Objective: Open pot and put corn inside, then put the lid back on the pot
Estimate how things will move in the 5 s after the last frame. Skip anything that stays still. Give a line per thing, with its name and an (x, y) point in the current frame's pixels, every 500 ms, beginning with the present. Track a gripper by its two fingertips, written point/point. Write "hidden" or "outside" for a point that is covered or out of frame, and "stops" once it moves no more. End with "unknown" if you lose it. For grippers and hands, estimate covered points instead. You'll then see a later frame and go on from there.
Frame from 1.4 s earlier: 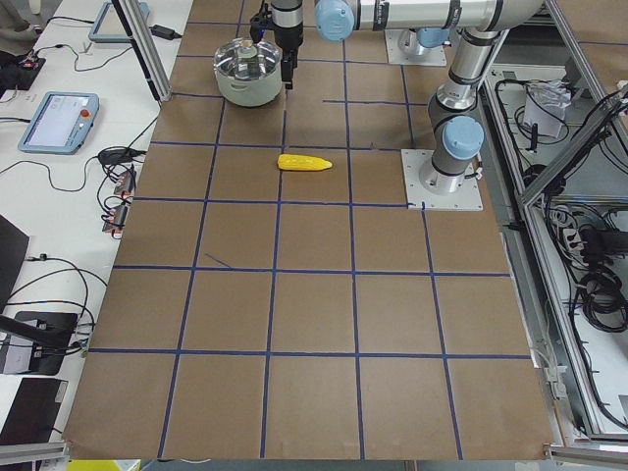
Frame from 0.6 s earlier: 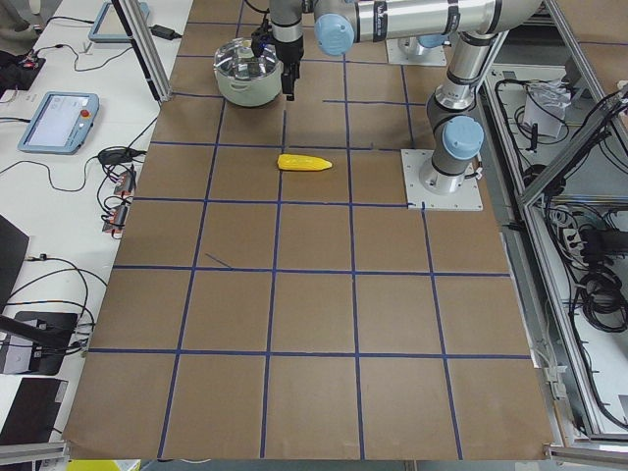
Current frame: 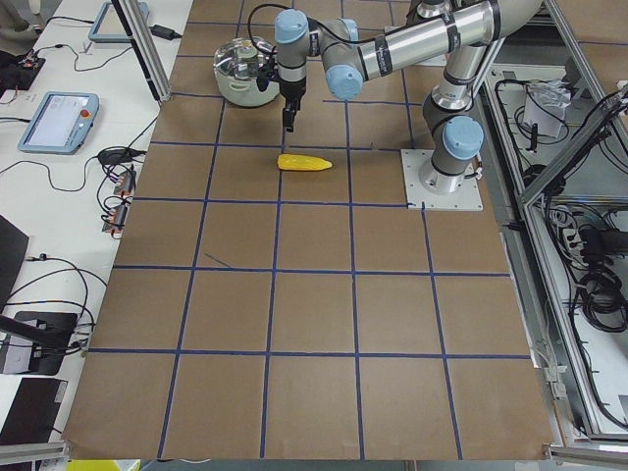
yellow corn cob: (303, 163) (303, 163) (303, 163) (303, 163) (303, 163) (302, 159) (291, 130) (280, 101) (270, 78) (261, 71) (253, 63)
glass pot lid: (247, 58) (247, 58) (247, 58) (247, 58) (246, 57) (245, 53) (246, 37) (247, 20) (247, 8) hidden hidden
right gripper: (289, 132)/(290, 120) (293, 143)/(294, 131) (296, 154)/(297, 142) (298, 164)/(299, 152) (298, 169)/(299, 156) (297, 168)/(297, 156) (286, 137)/(286, 126) (275, 106)/(275, 96) (265, 82)/(265, 73) (257, 75)/(257, 66) (249, 68)/(249, 59)

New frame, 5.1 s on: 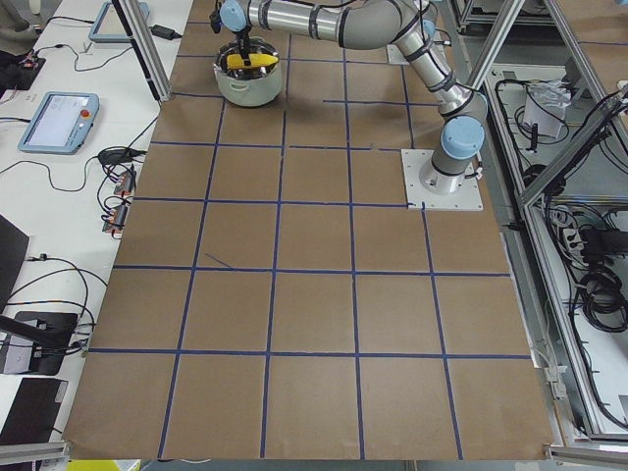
right gripper: (246, 66)/(246, 57) (239, 66)/(240, 56) (238, 68)/(240, 56) (255, 73)/(257, 61) (272, 78)/(273, 66) (283, 83)/(284, 72) (286, 89)/(286, 77) (285, 92)/(285, 80) (284, 95)/(285, 82) (286, 95)/(287, 82) (289, 94)/(289, 82)

